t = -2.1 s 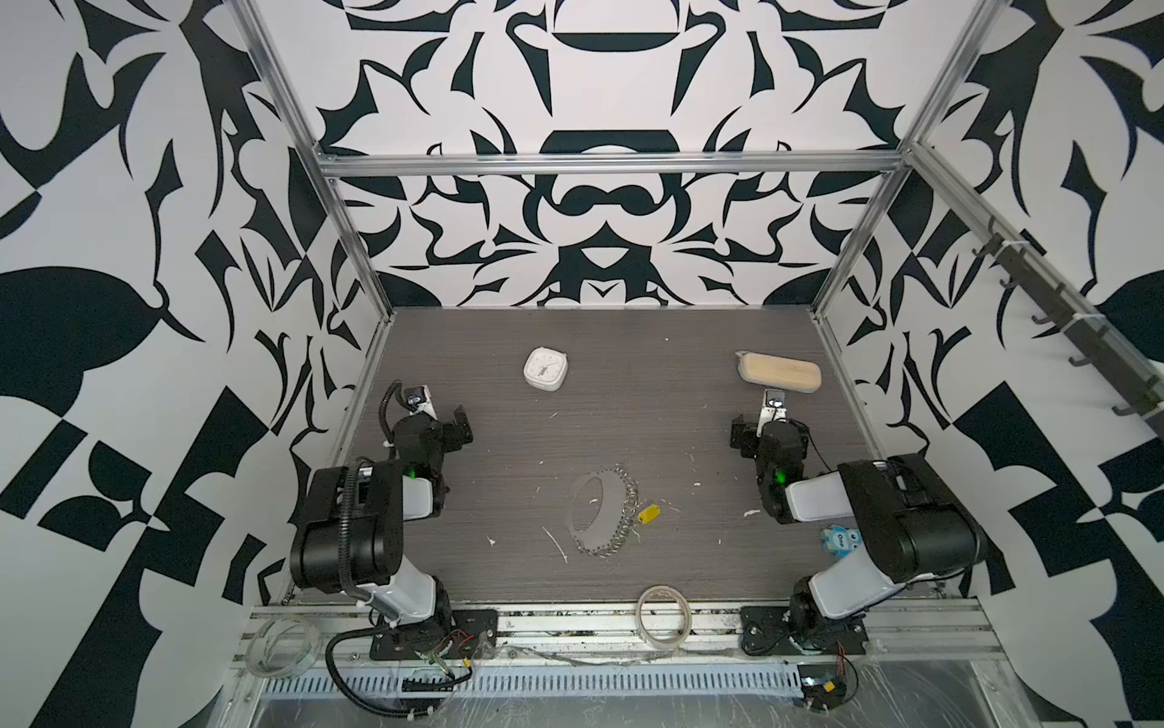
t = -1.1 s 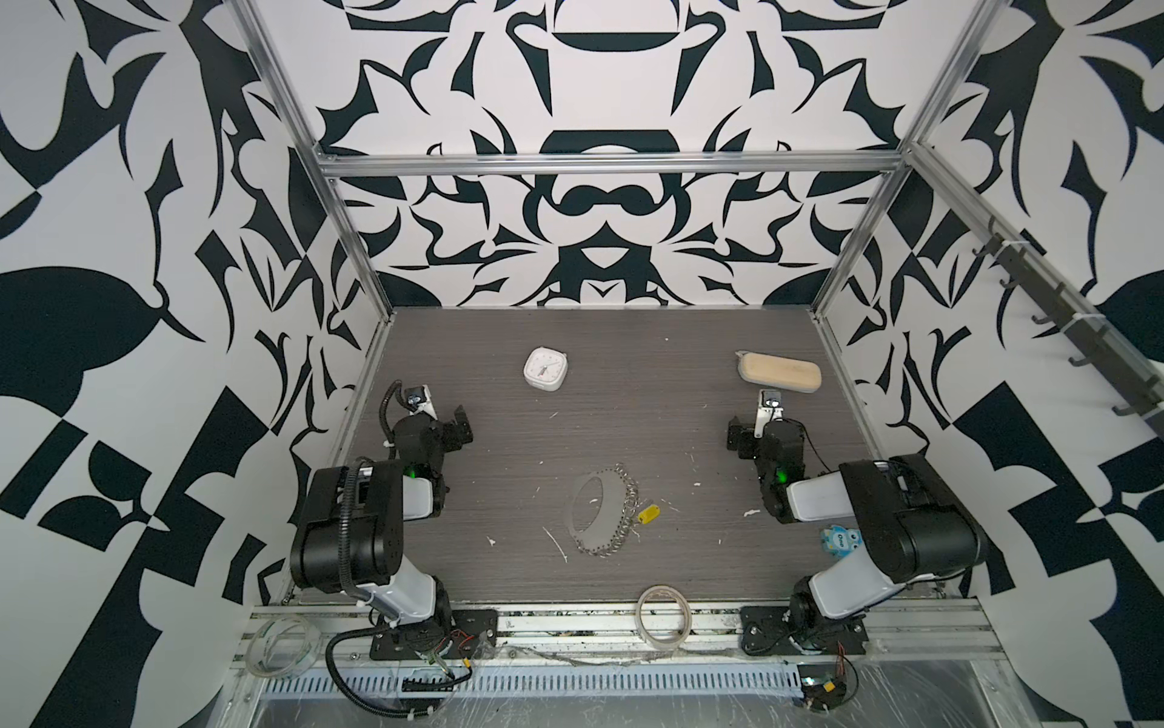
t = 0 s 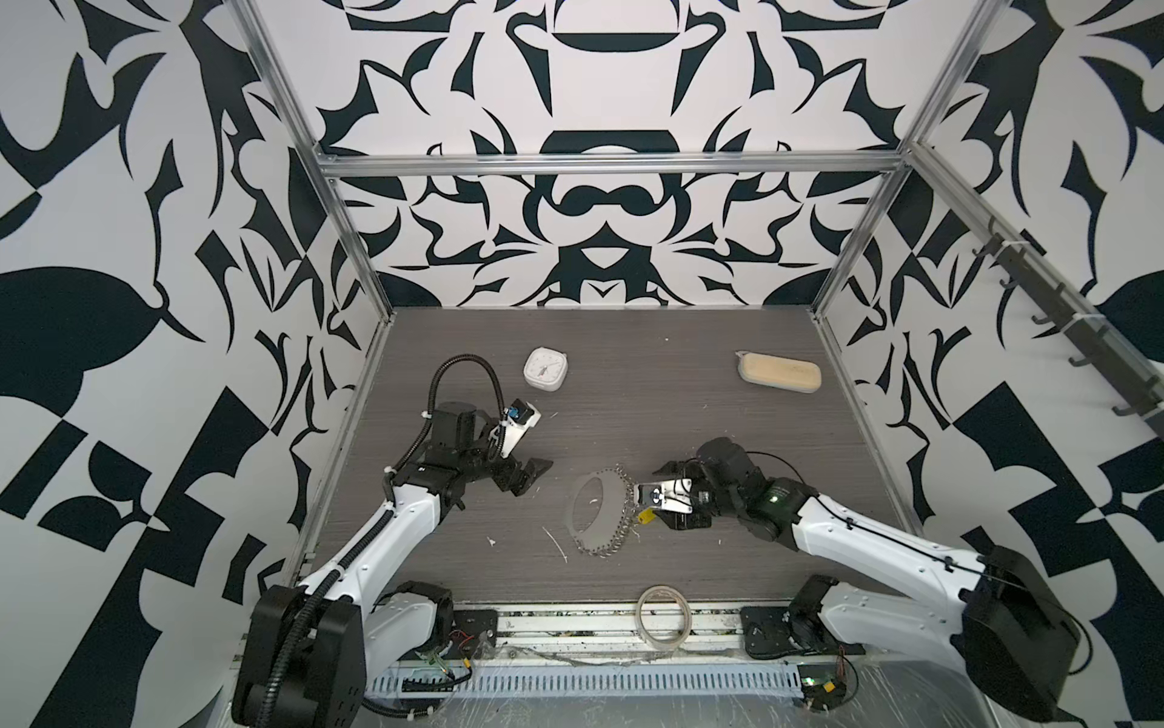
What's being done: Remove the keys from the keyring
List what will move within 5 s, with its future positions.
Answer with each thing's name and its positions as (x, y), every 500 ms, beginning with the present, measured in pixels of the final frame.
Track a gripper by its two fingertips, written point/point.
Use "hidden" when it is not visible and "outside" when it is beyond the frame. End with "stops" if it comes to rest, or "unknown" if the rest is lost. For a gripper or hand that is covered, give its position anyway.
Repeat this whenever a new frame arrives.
metal keyring plate with small rings: (602, 511) (602, 511) (602, 511) (603, 511) (613, 505) (632, 478) (611, 464) (605, 463) (606, 475) stops
left gripper: (551, 464)/(535, 460) (553, 471)/(538, 464) (553, 473)/(538, 466) (551, 475)/(539, 468) (554, 472)/(541, 462) (564, 457)/(554, 435) (598, 471)/(591, 454) (609, 459)/(605, 449) stops
right gripper: (651, 511)/(653, 475) (640, 533)/(646, 502) (628, 530)/(633, 502) (626, 523)/(629, 507) (629, 511)/(630, 504) (630, 480)/(630, 472) (615, 466)/(615, 459) (609, 454)/(609, 446) stops

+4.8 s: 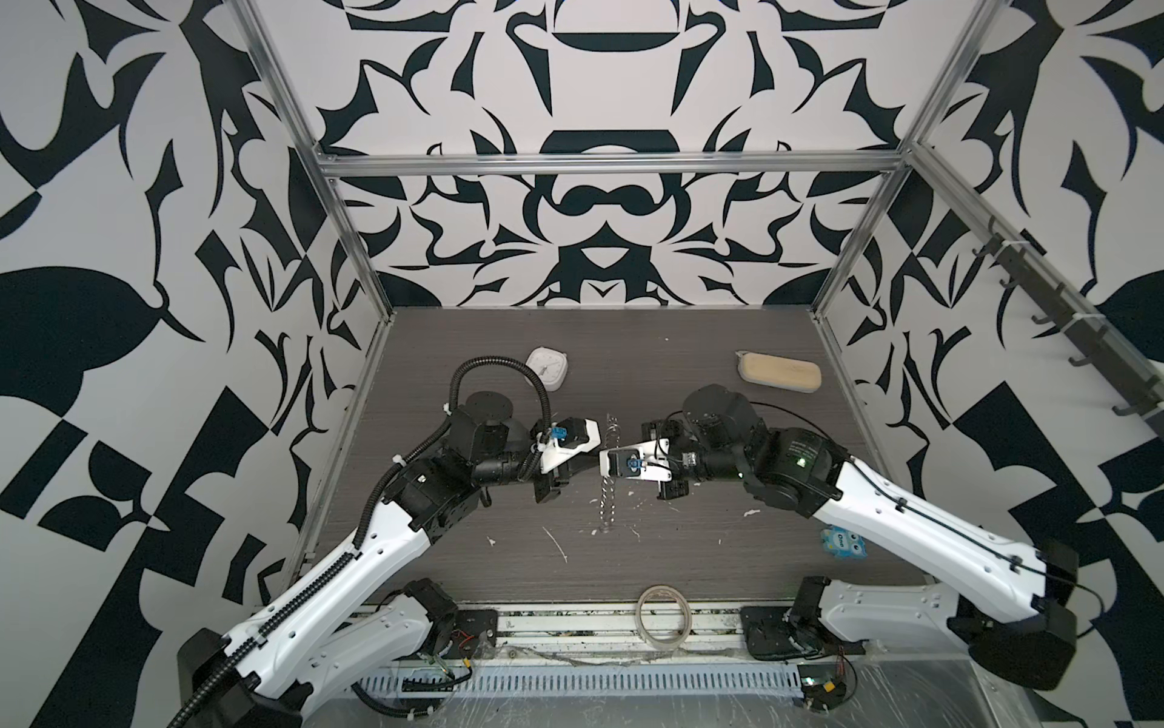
right gripper: (609, 457)/(609, 450) (609, 453)/(609, 446) (607, 450)/(607, 442) (609, 453)/(609, 445) (611, 457)/(611, 448) (608, 455)/(608, 448) (602, 455)/(602, 448) (598, 455)/(598, 448) (615, 458)/(616, 442) (631, 462)/(633, 436) (621, 462)/(623, 440)

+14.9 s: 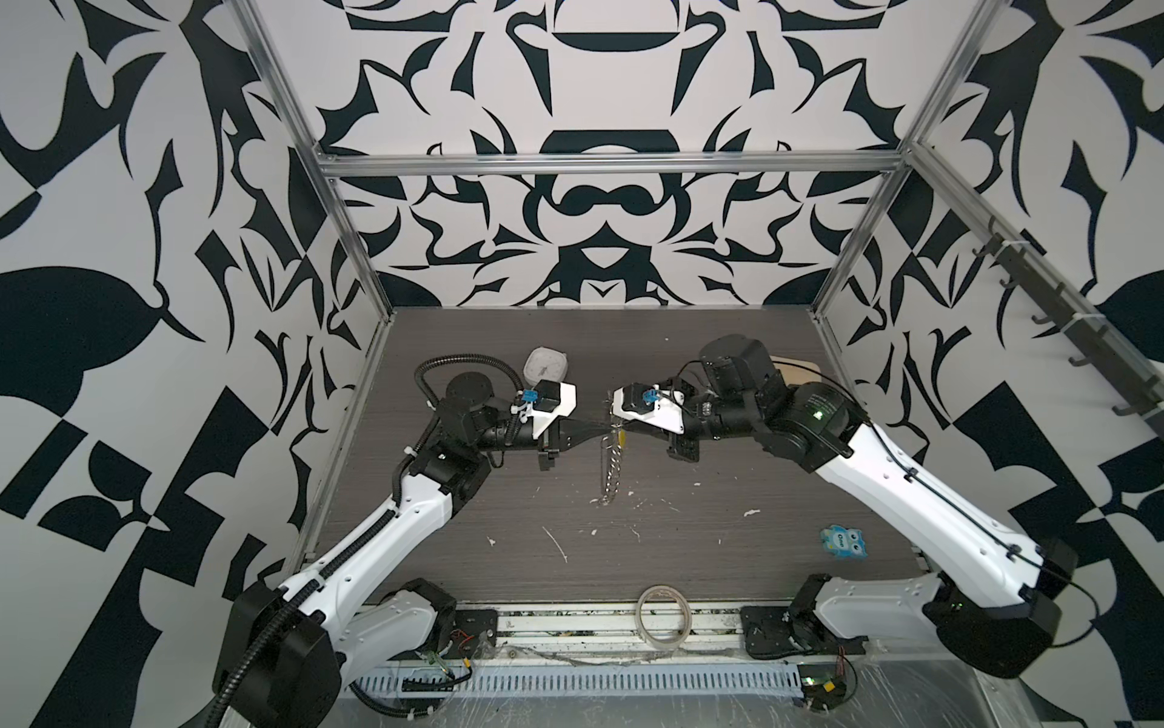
left gripper: (611, 430)/(611, 424) (611, 427)/(611, 421) (611, 421)/(611, 416) (609, 420)/(609, 415) (609, 423)/(609, 418) (606, 433)/(602, 411) (606, 426)/(601, 404) (611, 422)/(606, 400) (621, 425)/(615, 403) (627, 424)/(621, 406) (630, 421)/(625, 406)

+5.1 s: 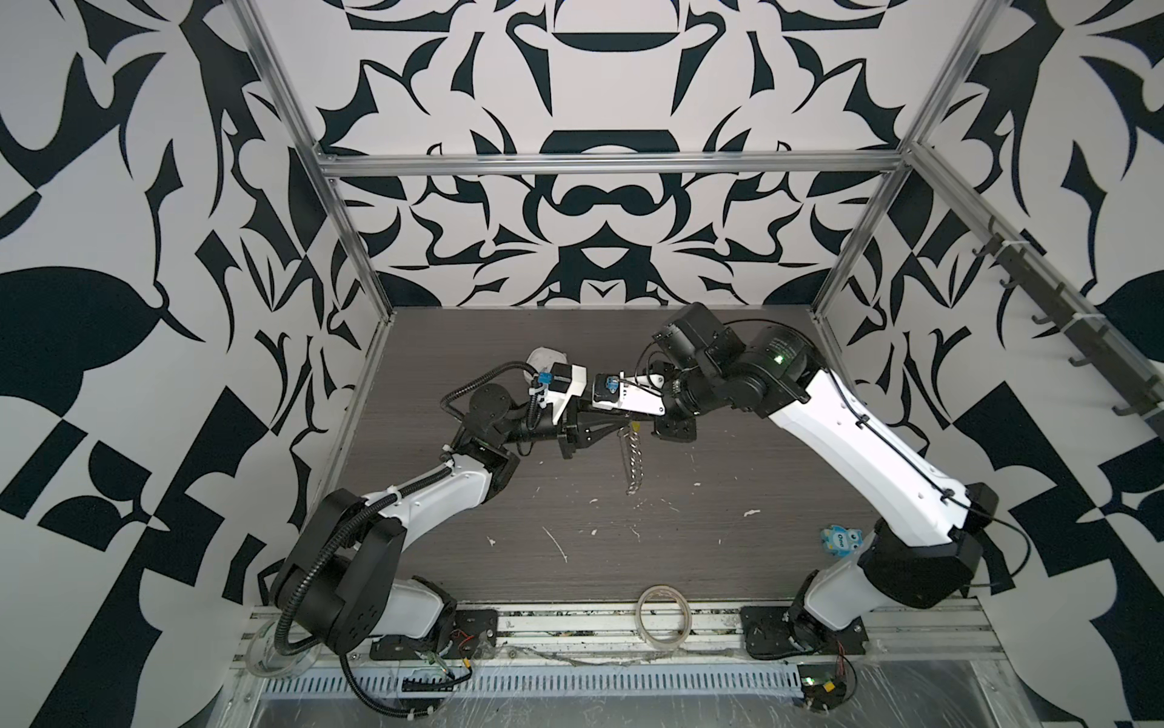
metal keyring plate with small rings: (629, 440) (626, 438) (630, 436) (630, 435) (628, 432) (630, 429) (631, 425) (631, 411) (618, 361) (622, 344) (617, 355)
key with yellow tag: (633, 428) (629, 426) (629, 424) (631, 421) (632, 418) (633, 414) (633, 410) (634, 399) (635, 371) hidden (675, 366)
left gripper: (631, 420)/(626, 406) (631, 416)/(628, 406) (634, 412)/(632, 406) (632, 411)/(632, 406) (630, 406)/(630, 401) (631, 401)/(631, 396) (631, 398)/(631, 392) (633, 387)/(631, 381) (634, 345)/(631, 339) (641, 323)/(637, 318) (619, 323)/(615, 318)
right gripper: (626, 415)/(626, 408) (624, 413)/(624, 406) (627, 415)/(627, 403) (643, 419)/(645, 401) (644, 416)/(646, 400) (635, 412)/(637, 402) (634, 407)/(635, 401) (635, 391)/(636, 386) (635, 367)/(635, 362) (639, 364)/(639, 358) (669, 360)/(671, 354)

